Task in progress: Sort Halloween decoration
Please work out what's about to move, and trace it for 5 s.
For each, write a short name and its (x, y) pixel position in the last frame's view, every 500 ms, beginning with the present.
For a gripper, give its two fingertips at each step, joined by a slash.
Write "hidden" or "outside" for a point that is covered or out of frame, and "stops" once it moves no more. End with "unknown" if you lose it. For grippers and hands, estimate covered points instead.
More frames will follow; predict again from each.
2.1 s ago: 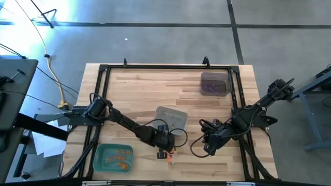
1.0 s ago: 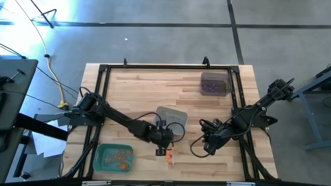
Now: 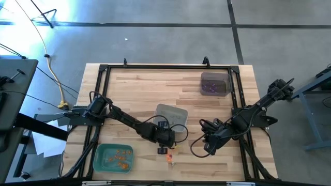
robot's left gripper: (169, 135)/(169, 140) (168, 139)/(168, 140) (166, 140)/(166, 140) (167, 139)/(167, 139) (171, 138)/(171, 138) (176, 127)/(176, 127) (174, 113)/(174, 113) (175, 110)/(175, 110) stops
robot's right gripper: (204, 141)/(205, 139) (204, 141)/(205, 138) (204, 141)/(205, 138) (204, 141)/(205, 138) (202, 139)/(204, 136) (192, 132)/(193, 129) (189, 120)/(190, 117) (184, 116)/(185, 113) (180, 117)/(182, 113) (178, 116)/(180, 111) (178, 118)/(179, 114)

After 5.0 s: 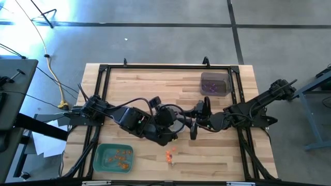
robot's left gripper: (177, 112)/(177, 112) (177, 112)/(177, 112) (177, 113)/(177, 113) (177, 113)/(177, 113) (177, 113)/(177, 113) (177, 112)/(177, 114) (175, 110)/(178, 115) (171, 111)/(174, 115) (171, 112)/(173, 117) (167, 114)/(170, 118) (162, 109)/(165, 113)
robot's right gripper: (178, 118)/(179, 114) (178, 116)/(180, 112) (177, 115)/(179, 110) (178, 113)/(178, 112) (178, 112)/(178, 112) (178, 112)/(178, 112) (183, 102)/(183, 102) (220, 82)/(220, 82) (218, 85)/(218, 85) (216, 85)/(217, 85) (210, 88)/(213, 87)

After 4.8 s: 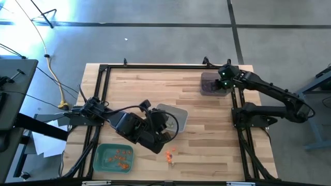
robot's left gripper: (166, 112)/(169, 117) (160, 110)/(163, 114) (156, 112)/(157, 117) (149, 123)/(149, 127) (160, 136)/(160, 141) (165, 142)/(166, 145) (171, 145)/(173, 148) (172, 147)/(173, 151) (171, 151)/(171, 153) stops
robot's right gripper: (213, 85)/(217, 84) (208, 106)/(210, 105) (199, 137)/(200, 135) (184, 152)/(185, 149) (192, 150)/(194, 148) (207, 141)/(208, 138) (208, 140)/(209, 136) stops

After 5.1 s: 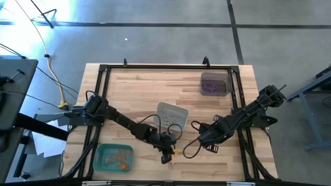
robot's left gripper: (173, 153)/(173, 153) (172, 151)/(172, 151) (166, 147)/(166, 147) (146, 147)/(146, 147) (130, 156)/(130, 156) (114, 154)/(114, 154) (112, 144)/(112, 144) (120, 154)/(120, 154) (121, 156)/(121, 156) (123, 155)/(124, 156) (128, 156)/(129, 157)
robot's right gripper: (212, 138)/(213, 134) (213, 138)/(213, 134) (213, 138)/(213, 134) (210, 139)/(210, 136) (205, 142)/(205, 138) (199, 139)/(201, 135) (194, 137)/(196, 134) (187, 130)/(188, 128) stops

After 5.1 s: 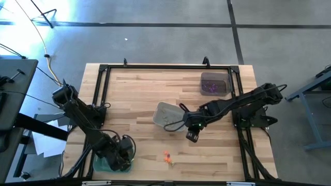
robot's left gripper: (128, 155)/(129, 157) (130, 144)/(130, 145) (149, 136)/(149, 138) (161, 140)/(161, 142) (161, 148)/(160, 150) (165, 153)/(164, 156) (167, 148)/(167, 151) (166, 151)/(165, 153) (165, 152)/(165, 152) (166, 150)/(166, 150) (165, 144)/(165, 144)
robot's right gripper: (189, 132)/(190, 129) (198, 139)/(199, 136) (204, 149)/(205, 146) (207, 153)/(208, 149) stops

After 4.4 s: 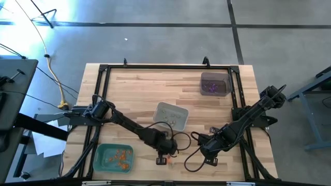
robot's left gripper: (168, 152)/(168, 152) (164, 146)/(164, 146) (165, 145)/(165, 145) (164, 147)/(164, 150) (165, 147)/(164, 154) (163, 146)/(163, 153) (163, 148)/(163, 148) (162, 148)/(162, 148) (162, 149)/(162, 149) (164, 147)/(164, 147) (146, 144)/(146, 144)

